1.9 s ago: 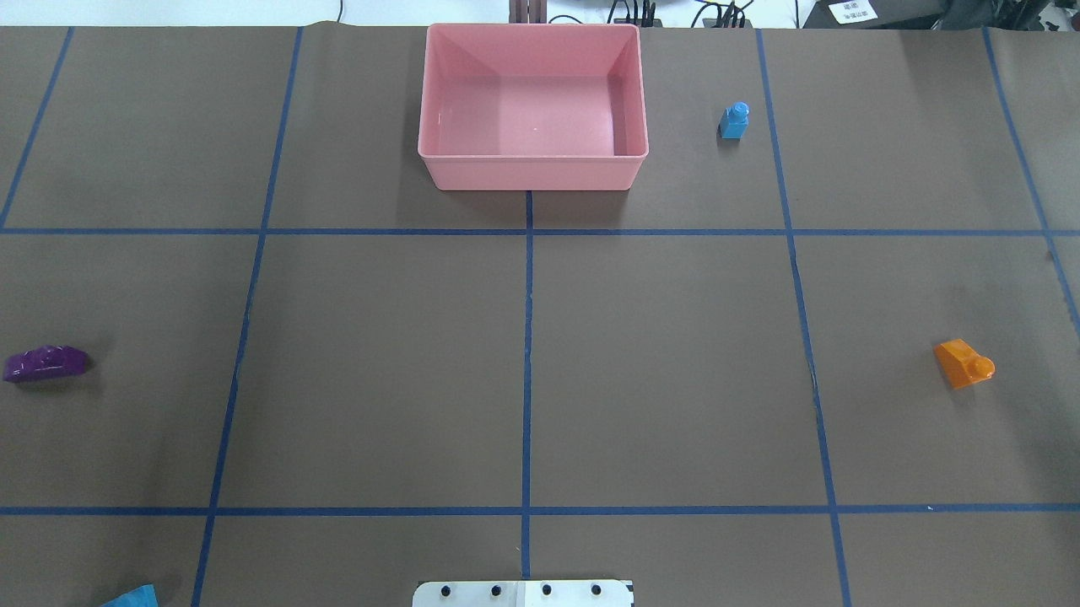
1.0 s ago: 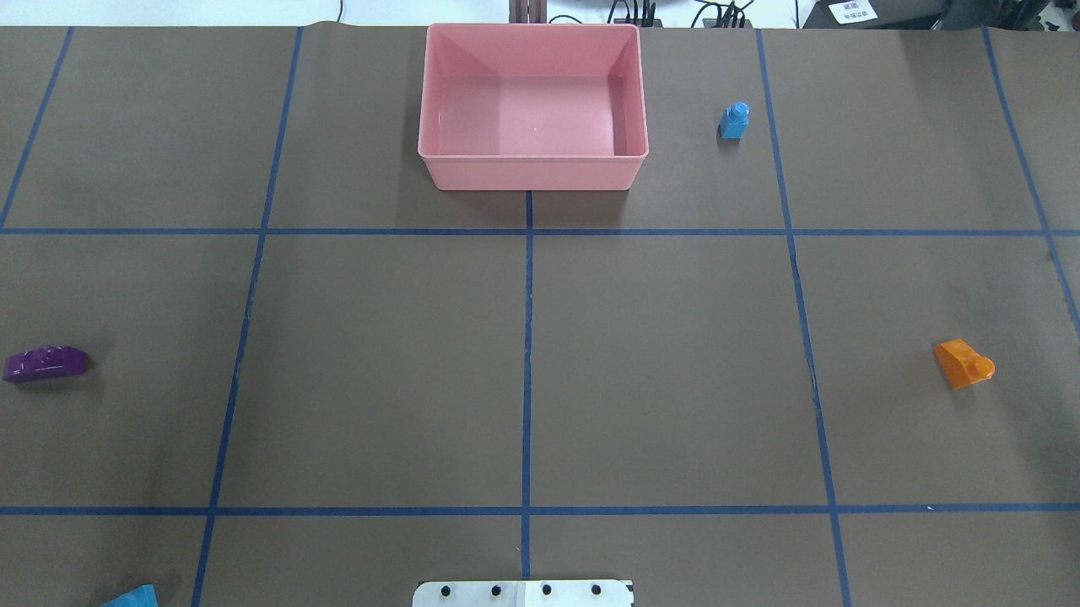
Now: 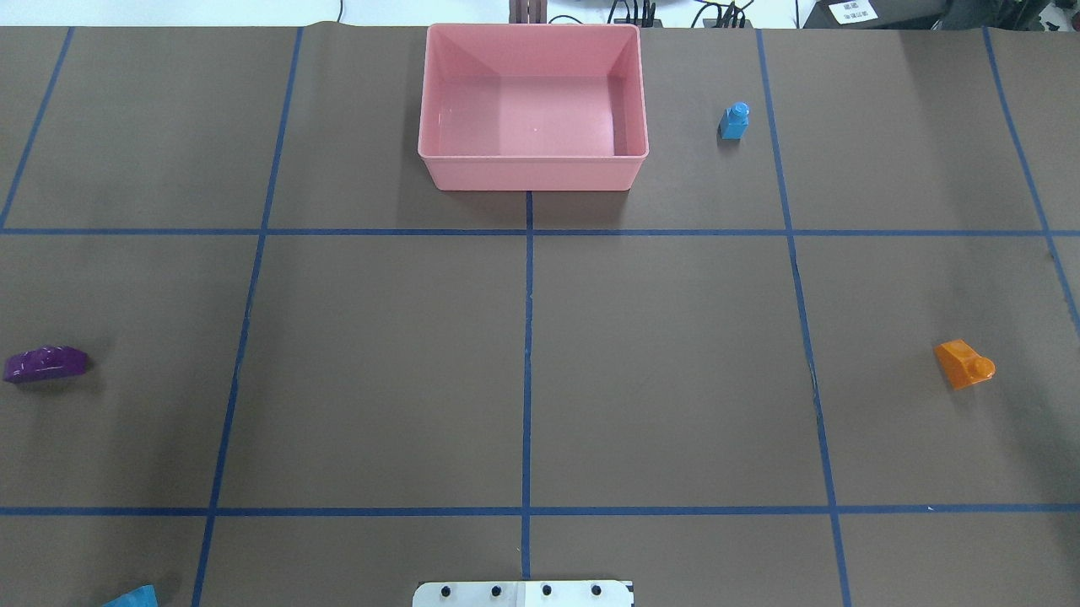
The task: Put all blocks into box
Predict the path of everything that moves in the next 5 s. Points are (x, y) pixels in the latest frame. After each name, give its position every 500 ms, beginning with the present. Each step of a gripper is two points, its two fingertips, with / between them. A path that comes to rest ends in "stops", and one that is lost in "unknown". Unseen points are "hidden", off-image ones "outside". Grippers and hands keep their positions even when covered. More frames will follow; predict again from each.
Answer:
orange block: (964, 363) (964, 363) (964, 363) (964, 363) (962, 363) (854, 264) (728, 178) (600, 97) (537, 98) (521, 122) (518, 121)
robot's left gripper: outside outside outside outside outside outside/(4, 281) outside/(11, 292) outside outside outside/(13, 324) (15, 369)/(60, 315)
robot's right gripper: outside (985, 339)/(1041, 331) (944, 363)/(999, 353) (936, 375)/(984, 366) (947, 374)/(967, 371) (835, 270)/(857, 270) (668, 125)/(692, 130) (556, 75)/(578, 82) (541, 76)/(563, 84) (531, 51)/(588, 71) (646, 32)/(705, 54)

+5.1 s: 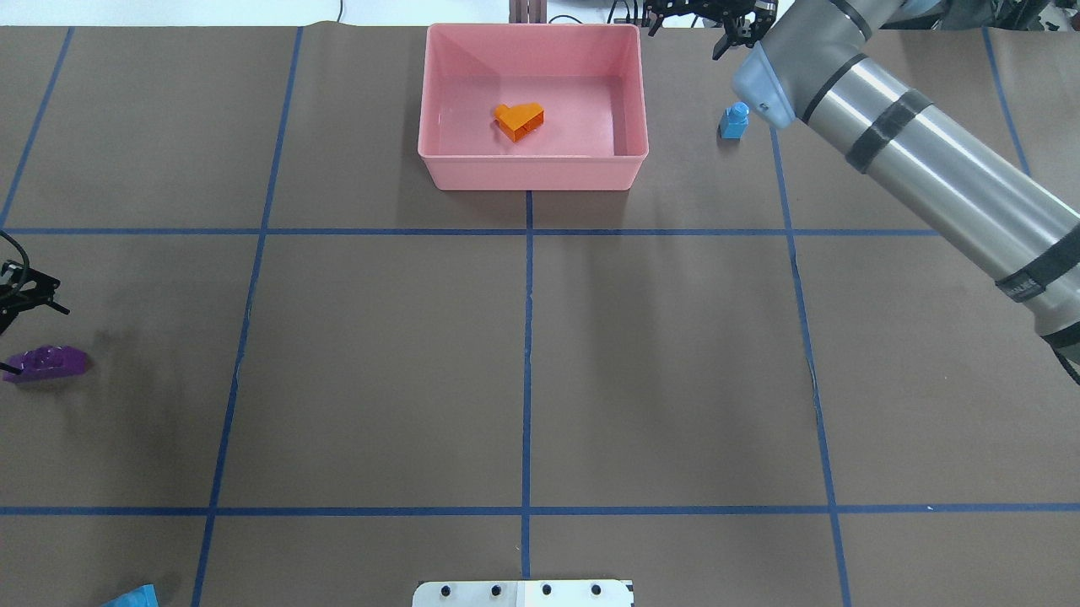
purple block: (47, 363) (47, 363) (58, 363) (65, 360) (67, 357) (70, 354) (132, 300) (245, 204) (358, 108) (405, 104) (435, 124)
robot's left gripper: (17, 369)/(62, 314) (27, 370)/(68, 319) (38, 373)/(74, 325) (45, 376)/(79, 331) (45, 378)/(80, 331) (53, 377)/(85, 334) (93, 351)/(108, 330) (205, 261)/(219, 241) (347, 128)/(360, 108) (449, 55)/(462, 34) (496, 70)/(519, 37)
robot's right gripper: (654, 34)/(712, 55) (693, 51)/(750, 71) (709, 65)/(765, 85) (713, 69)/(769, 88) (713, 71)/(769, 90) (717, 73)/(773, 92) (763, 64)/(818, 85) (833, 88)/(888, 110) (967, 186)/(1026, 201) outside outside

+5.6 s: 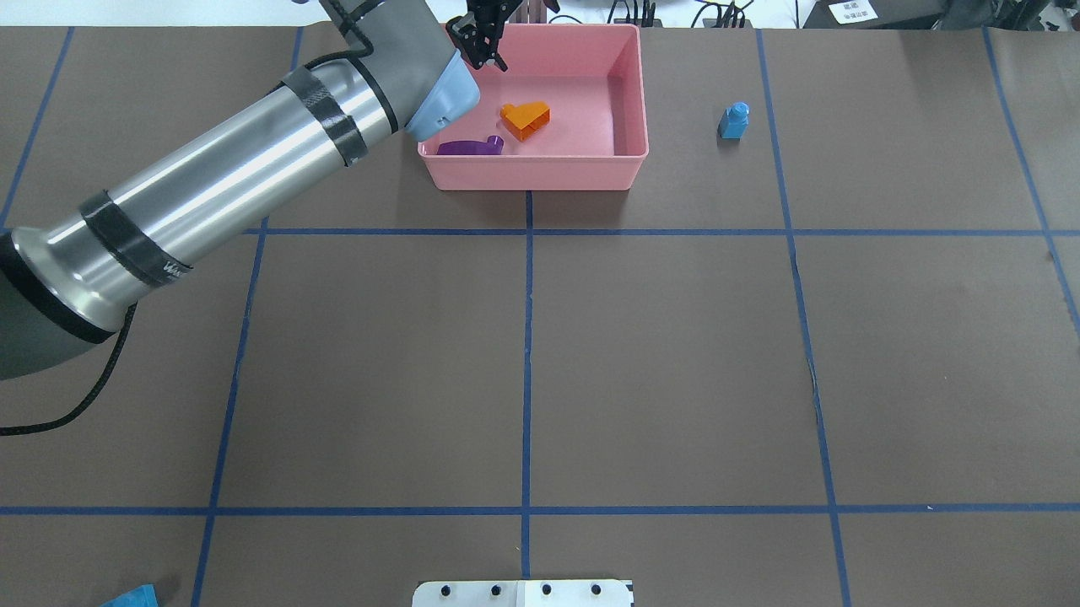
green block: hidden hidden hidden hidden hidden hidden hidden (886, 136) (757, 124) (628, 112) (605, 110)
robot's left gripper: (501, 64)/(548, 13) (456, 76)/(517, 34) (308, 170)/(377, 147) (220, 237)/(291, 226) (138, 341)/(206, 355) (132, 460)/(188, 495) (128, 528)/(170, 578) (87, 556)/outside (89, 580)/outside (102, 588)/outside (105, 598)/outside
robot's right gripper: outside outside outside outside outside outside (1072, 249)/outside (865, 130)/(887, 140) (690, 109)/(713, 119) (612, 111)/(634, 120) (590, 109)/(612, 117)

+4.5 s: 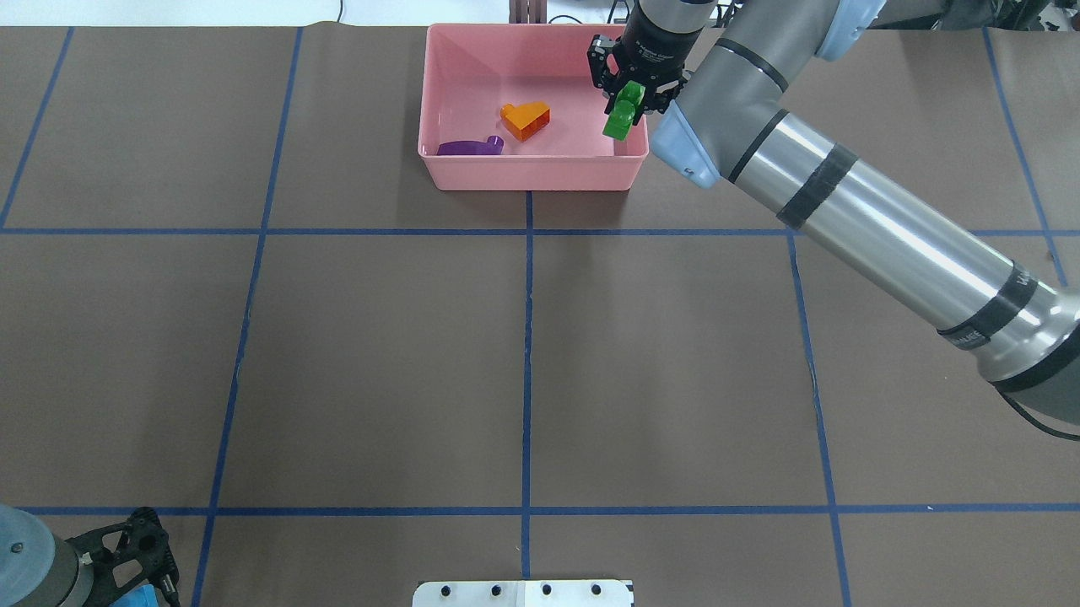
long blue block: (132, 600) (132, 600) (132, 600) (142, 599) (228, 441) (315, 282) (397, 144) (456, 74) (476, 72) (486, 99) (486, 99)
small blue block: hidden hidden (734, 121) hidden hidden hidden (734, 121) (733, 121) (726, 103) (702, 54) (642, 30)
green block: (624, 111) (604, 110) (590, 109) (581, 140) stops
robot's left gripper: (102, 588)/outside (106, 598)/outside outside (118, 602)/outside (204, 489)/(218, 510) (302, 257)/(324, 270) (398, 104)/(422, 110) (449, 42)/(472, 43) (460, 36)/(489, 37) (444, 30)/(506, 31) (318, 68)/(379, 71)
robot's right gripper: (611, 111)/(634, 120) (590, 109)/(612, 117) (578, 106)/(599, 115) (572, 80)/(620, 101) (654, 70)/(710, 93) (704, 90)/(759, 103) (714, 106)/(767, 117) (707, 118)/(758, 128) (717, 121)/(737, 125) (684, 51)/(705, 57) (602, 44)/(623, 53)

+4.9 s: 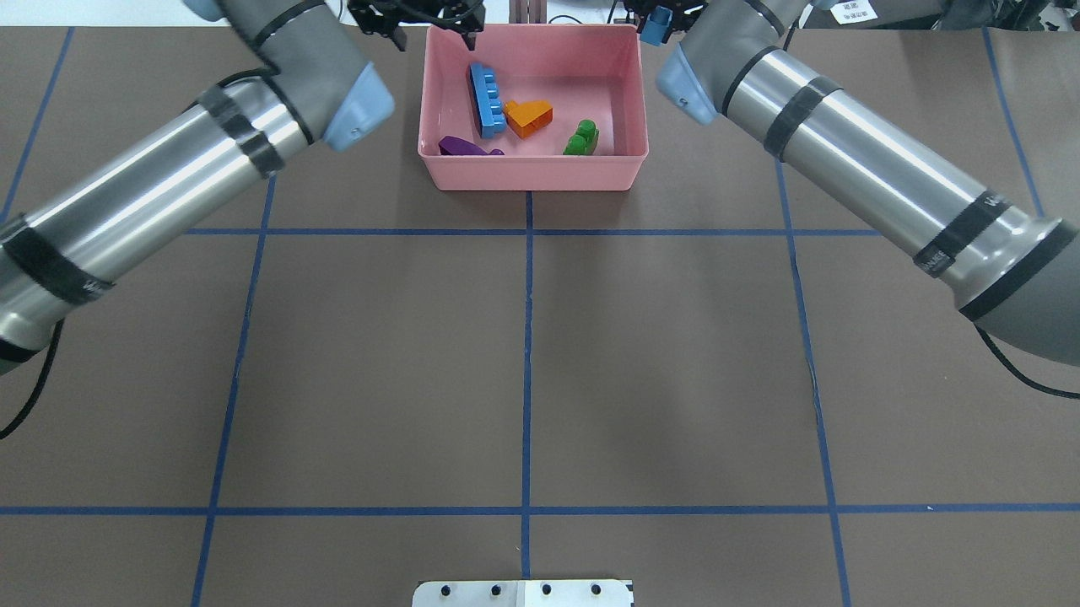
small blue block: (656, 24) (593, 64) (567, 102) (555, 120) stops
robot's left gripper: (347, 63)/(409, 64) (112, 89)/(173, 108) outside/(3, 162) outside outside outside outside outside outside outside outside
robot's right gripper: (613, 38)/(633, 47) (568, 86)/(588, 95) (561, 57)/(607, 78) (718, 37)/(784, 57) (998, 115)/(1069, 123) outside outside outside outside outside outside

